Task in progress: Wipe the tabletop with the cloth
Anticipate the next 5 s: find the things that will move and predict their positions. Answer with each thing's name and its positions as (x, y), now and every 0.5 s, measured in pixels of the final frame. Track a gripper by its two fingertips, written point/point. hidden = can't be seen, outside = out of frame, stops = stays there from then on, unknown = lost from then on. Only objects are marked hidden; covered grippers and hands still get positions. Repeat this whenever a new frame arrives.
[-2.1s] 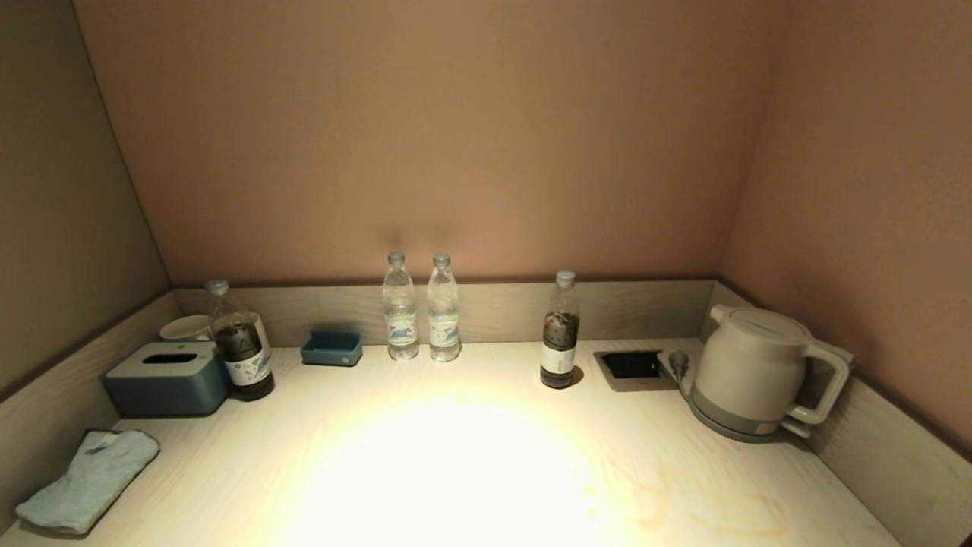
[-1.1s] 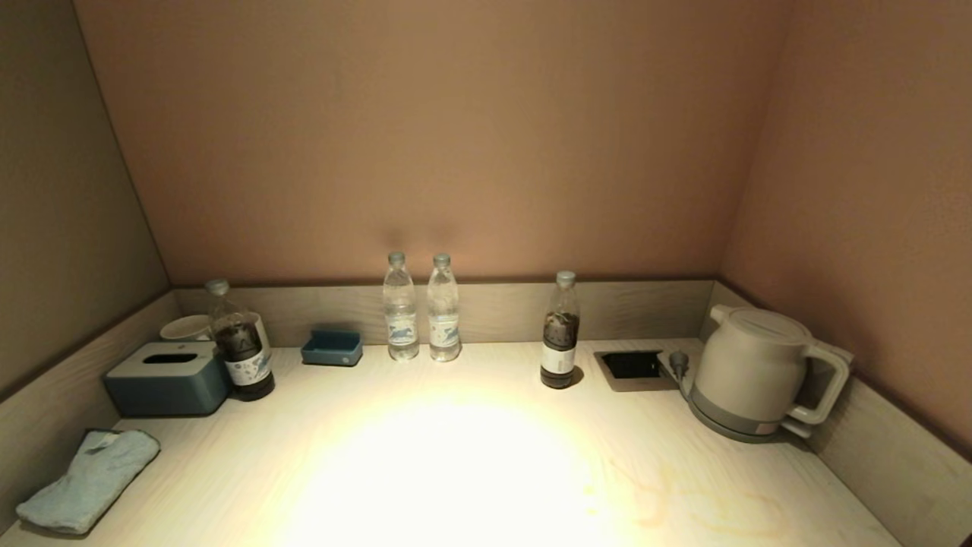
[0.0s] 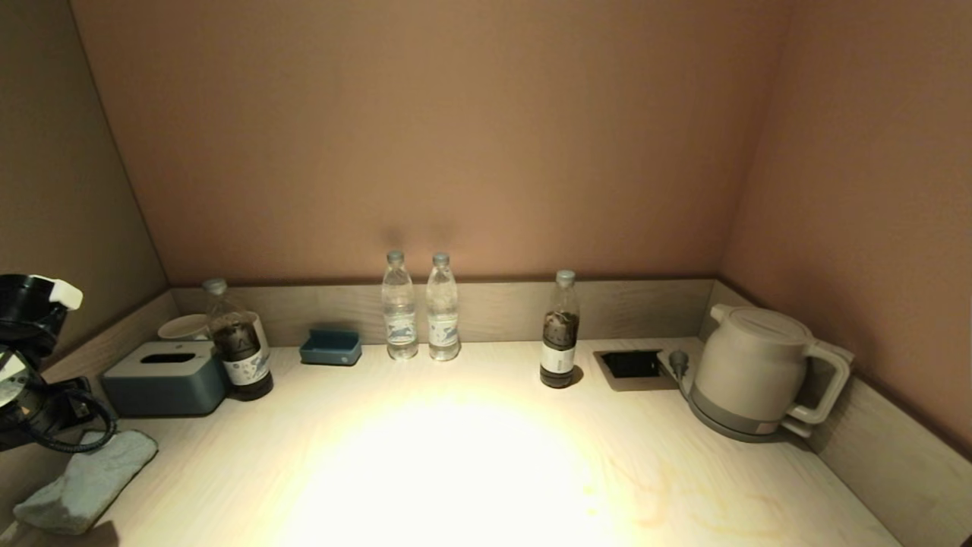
light blue cloth: (90, 480) (90, 480) (90, 480) (90, 480) (90, 480) (88, 482) (88, 482) (99, 463) (197, 383) (342, 375) (438, 392)
robot's left gripper: (42, 427)/(46, 426) (74, 442)/(77, 442) (72, 451)/(75, 450) (78, 458)/(89, 456) (58, 458)/(118, 445) (68, 476)/(142, 458) (90, 477)/(130, 466) (108, 459)/(111, 458) (203, 379)/(205, 379) (347, 365)/(350, 365) (445, 379)/(447, 380)

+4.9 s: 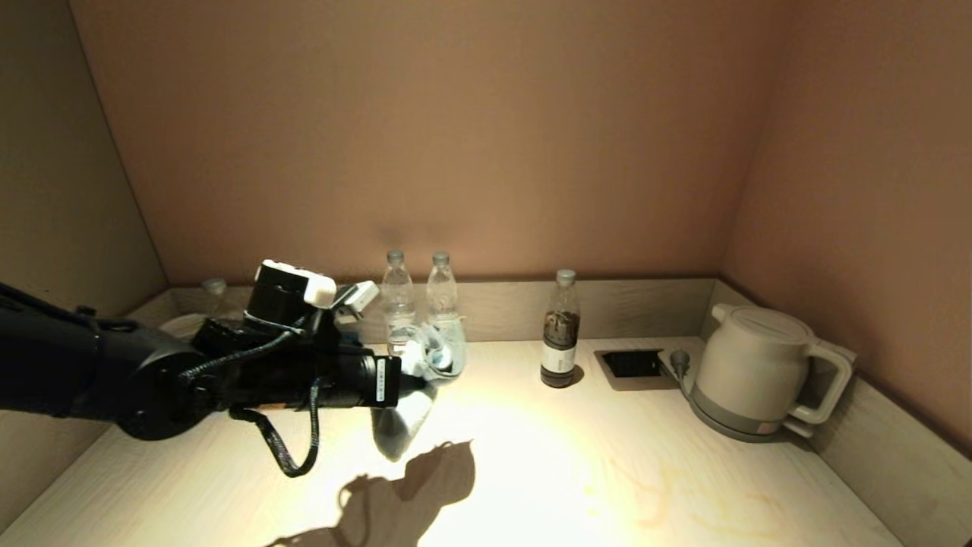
light blue cloth: (418, 383) (496, 419) (533, 425) (585, 428) (620, 433) (642, 452) (641, 466) (632, 477) (628, 487) stops
robot's left gripper: (420, 376)/(423, 377) (497, 412)/(500, 413) (533, 424)/(536, 424) (578, 423)/(581, 424) (618, 423)/(621, 424) (645, 450)/(648, 452) (635, 456)/(638, 457) (627, 459)/(633, 462) (600, 440)/(647, 464) (566, 387)/(614, 405) (448, 280)/(450, 280)

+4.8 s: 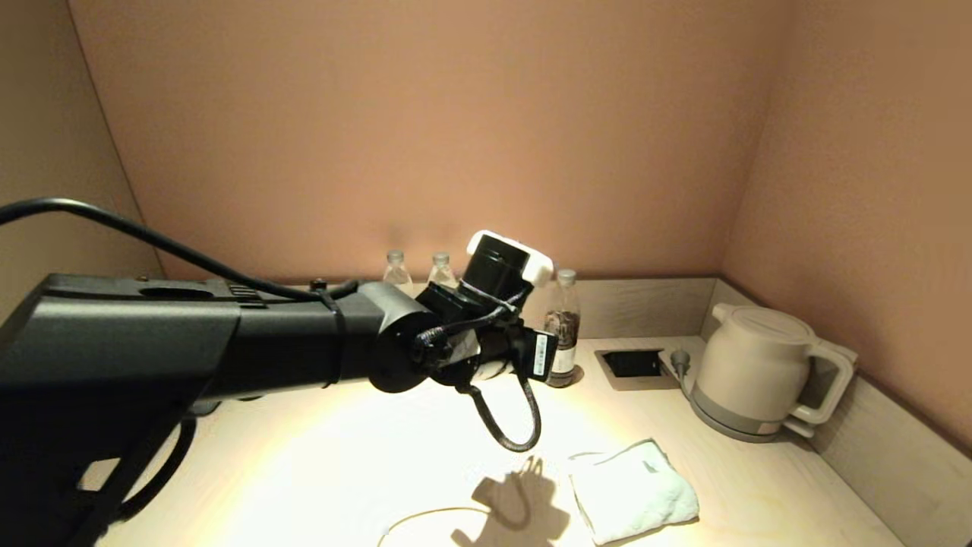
robot's left gripper: (527, 336)/(533, 338) (244, 214)/(247, 215) outside outside outside outside outside outside stops

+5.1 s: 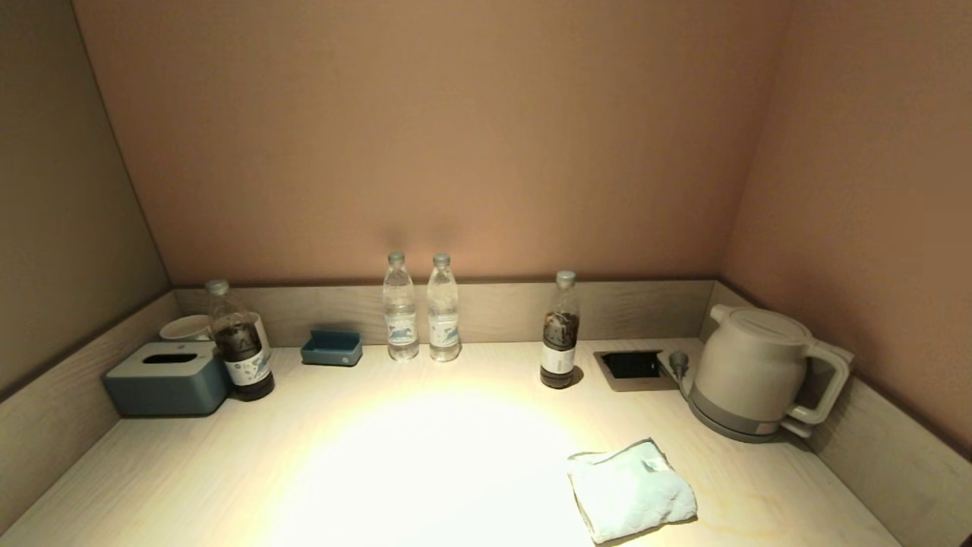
light blue cloth: (632, 491) (632, 491) (632, 491) (632, 491) (632, 491) (632, 491) (632, 491) (633, 489) (669, 490) (701, 495) (728, 504)
robot's right gripper: outside (905, 543)/(906, 543) (718, 468)/(719, 468) (644, 450)/(645, 450) (617, 465)/(657, 459) (598, 488)/(652, 476) (608, 494)/(640, 486) (626, 488)/(627, 488) (677, 478)/(678, 478) (746, 492)/(747, 492) (788, 489)/(790, 489)

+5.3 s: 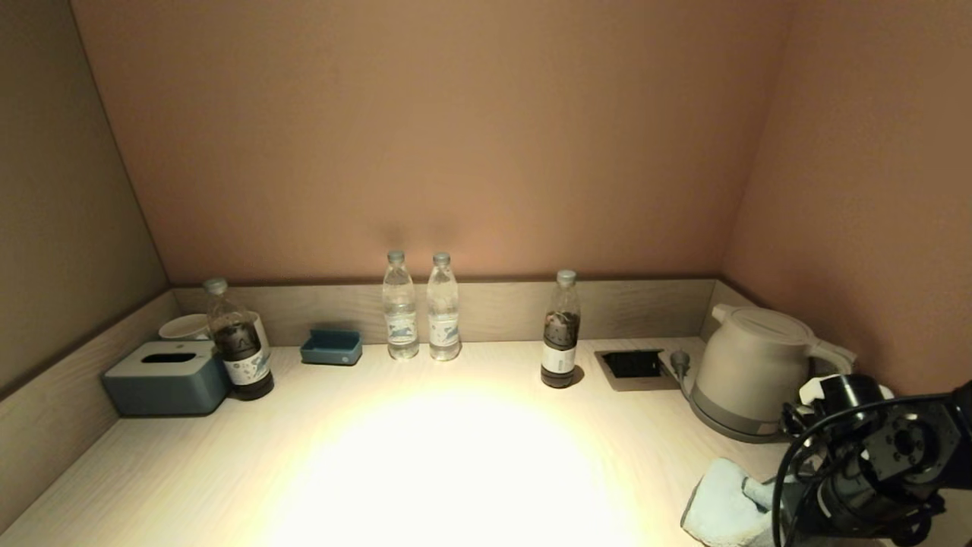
light blue cloth: (746, 511) (721, 506) (697, 497) (665, 471) (633, 494) (600, 517) (642, 506) (694, 497) (718, 491) (694, 481) (644, 468)
robot's right gripper: (800, 515)/(801, 515) (752, 515)/(753, 515) (692, 487)/(693, 486) (627, 446)/(628, 446) (563, 463)/(564, 462) (571, 532)/(572, 532) (657, 511)/(658, 510) (735, 490)/(736, 490) (751, 466)/(752, 466) (689, 455)/(690, 455) (622, 427)/(623, 427)

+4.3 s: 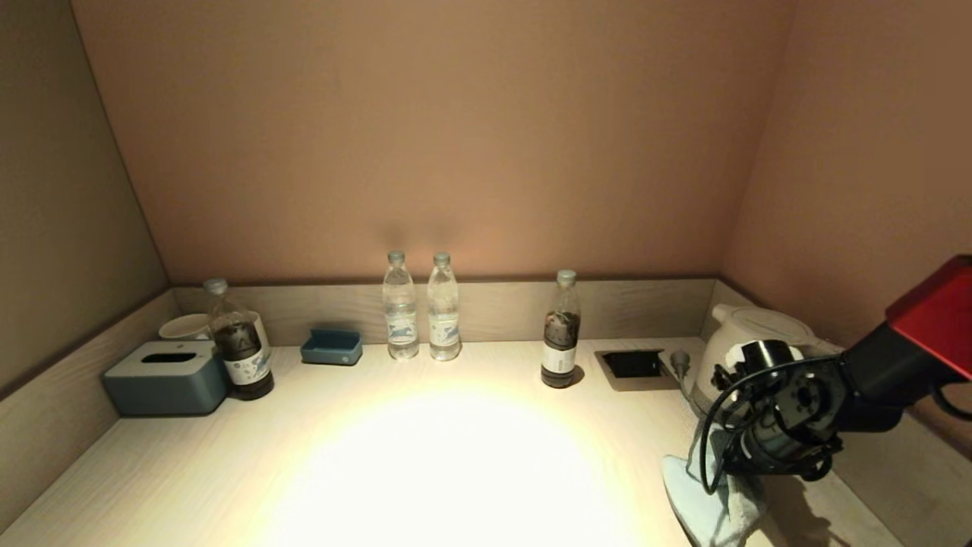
light blue cloth: (717, 486) (667, 474) (617, 462) (568, 459) (534, 496) (599, 517) (677, 494) (715, 471) (732, 420) (788, 444) (802, 474)
robot's right gripper: (726, 458)/(727, 458) (649, 444)/(650, 443) (592, 414)/(593, 414) (536, 432)/(537, 432) (509, 508)/(510, 507) (589, 529)/(590, 528) (666, 481)/(667, 480) (704, 441)/(705, 441) (744, 378)/(745, 378) (788, 397)/(790, 397) (805, 425)/(807, 425)

